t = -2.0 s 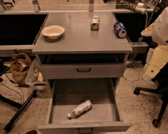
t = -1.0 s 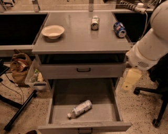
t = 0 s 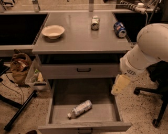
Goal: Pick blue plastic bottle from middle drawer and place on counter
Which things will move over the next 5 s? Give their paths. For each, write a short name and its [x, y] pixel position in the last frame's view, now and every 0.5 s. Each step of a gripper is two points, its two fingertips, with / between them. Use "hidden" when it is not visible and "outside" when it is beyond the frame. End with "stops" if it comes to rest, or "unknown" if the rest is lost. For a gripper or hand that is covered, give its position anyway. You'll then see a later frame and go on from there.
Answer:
robot gripper with yellow fingers: [114, 94]/[120, 60] [106, 97]/[110, 65] [99, 100]/[101, 70] [96, 102]/[97, 73] [95, 103]/[96, 74] [91, 110]/[89, 82] [87, 114]/[85, 86] [86, 114]/[84, 87] [83, 114]/[82, 89] [82, 116]/[81, 92] [82, 117]/[81, 94]

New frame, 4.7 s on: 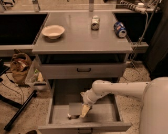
clear plastic bottle with blue label: [80, 109] [80, 109] [80, 109] [80, 109] [80, 109] [80, 109] [80, 108] [80, 99] [82, 89] [83, 80] [85, 74]
robot gripper with yellow fingers: [82, 116]/[81, 93] [82, 117]/[81, 94] [83, 118]/[82, 95] [83, 119]/[82, 97] [82, 118]/[82, 99] [82, 115]/[81, 100] [81, 111]/[81, 102] [82, 102]/[82, 93] [83, 92]/[83, 82] [84, 83]/[84, 73] [87, 77]/[86, 67]

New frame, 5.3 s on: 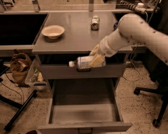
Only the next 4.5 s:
clear plastic bottle with blue label: [88, 62] [90, 47] [92, 36] [92, 34] [91, 35] [91, 37] [91, 38] [92, 38] stops
robot gripper with yellow fingers: [90, 65]/[90, 54] [92, 50]/[93, 38] [94, 39]/[94, 28] [95, 37]/[94, 27] [93, 38]/[93, 28] [93, 40]/[94, 30] [92, 42]/[95, 32] [92, 42]/[95, 32] [93, 41]/[96, 31] [93, 41]/[96, 31]

